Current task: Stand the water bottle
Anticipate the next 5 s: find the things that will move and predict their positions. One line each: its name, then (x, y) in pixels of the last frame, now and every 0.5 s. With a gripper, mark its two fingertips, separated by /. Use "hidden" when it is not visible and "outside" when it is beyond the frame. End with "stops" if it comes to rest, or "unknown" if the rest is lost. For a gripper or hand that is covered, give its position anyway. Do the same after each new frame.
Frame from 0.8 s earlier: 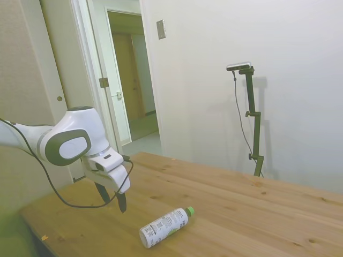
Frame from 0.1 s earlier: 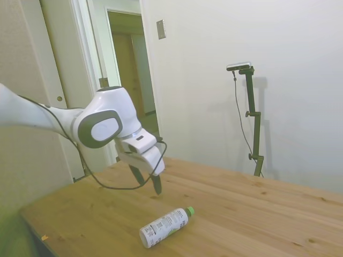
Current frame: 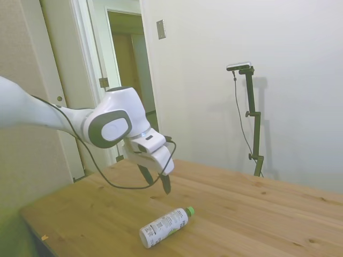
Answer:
white water bottle with green cap: (166, 228) (166, 228) (166, 228) (166, 228) (166, 228) (165, 227) (161, 212) (157, 191) (172, 175) (191, 165) (198, 168)
gripper: (167, 190)/(152, 183) (195, 204)/(180, 195) (199, 213)/(184, 204) (198, 220)/(183, 211) (197, 223)/(183, 214) (192, 219)/(185, 215) (186, 206)/(183, 203) (188, 166)/(185, 164) (180, 162)/(177, 161) (200, 143)/(198, 142) (205, 149)/(203, 148)

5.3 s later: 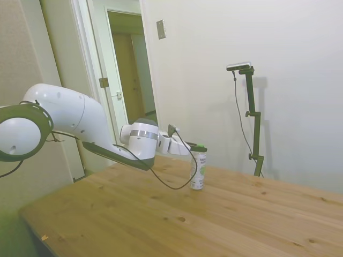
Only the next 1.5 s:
gripper: (204, 149)/(202, 148) (201, 154)/(197, 152) (195, 151)/(188, 146) (171, 166)/(163, 160)

